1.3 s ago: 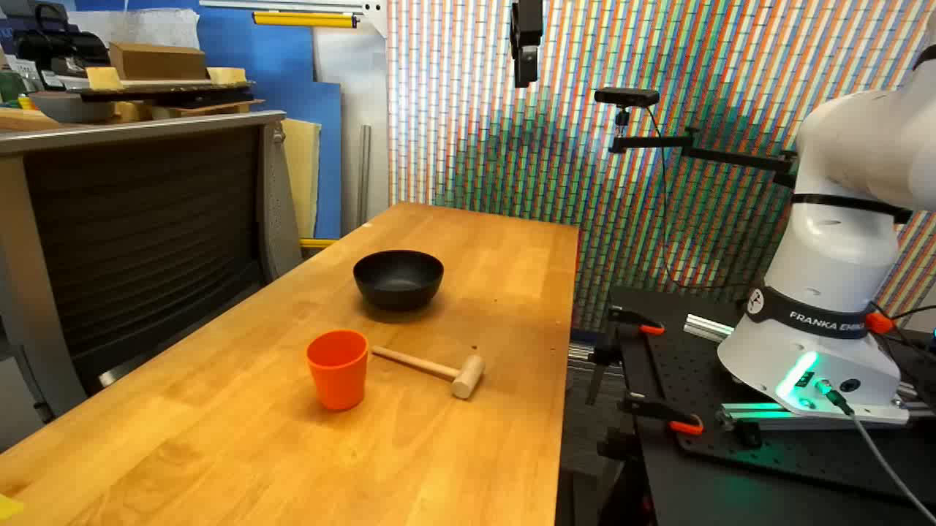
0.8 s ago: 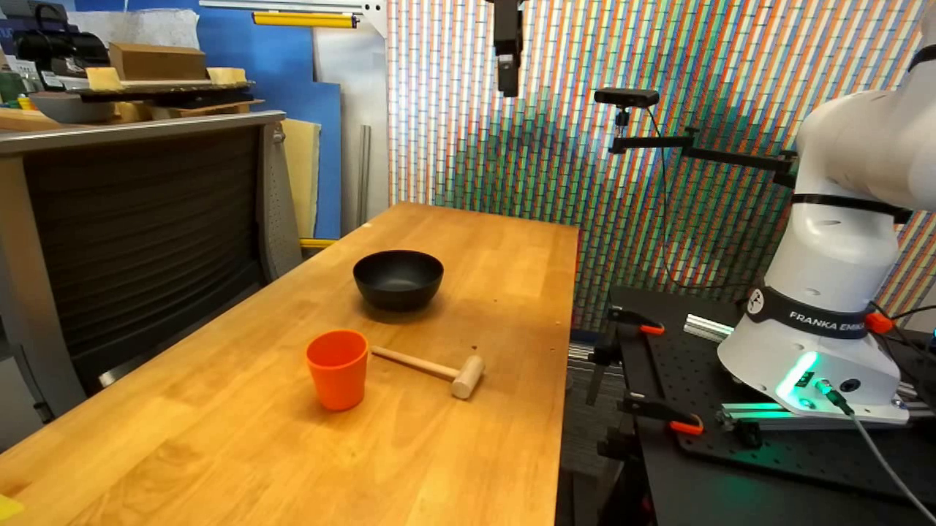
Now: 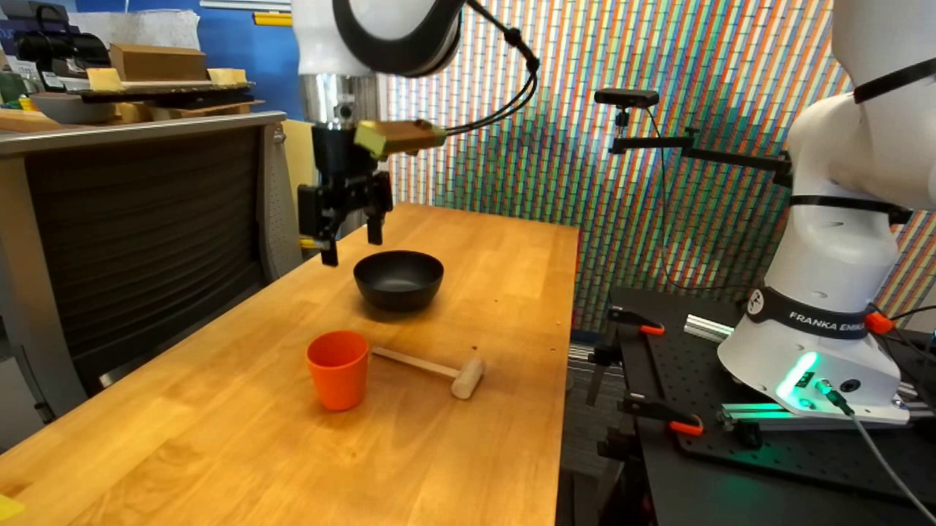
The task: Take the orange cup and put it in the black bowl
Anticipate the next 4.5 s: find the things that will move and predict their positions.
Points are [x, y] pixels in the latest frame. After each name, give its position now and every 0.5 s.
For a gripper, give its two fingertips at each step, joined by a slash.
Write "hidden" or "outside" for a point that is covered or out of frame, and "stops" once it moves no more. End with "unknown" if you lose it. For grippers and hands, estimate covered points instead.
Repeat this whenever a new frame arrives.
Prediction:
orange cup: [338, 368] [332, 367] [318, 358] [309, 350] [307, 275] [353, 208] [411, 262] [416, 270] stops
gripper: [374, 242]/[333, 262] [362, 327]/[323, 362] [351, 333]/[329, 352] [338, 342]/[334, 345] [329, 262]/[325, 263] [377, 196]/[373, 196] [416, 254]/[413, 255] [411, 268]/[404, 269] [423, 214]/[389, 215] [441, 147]/[395, 145]

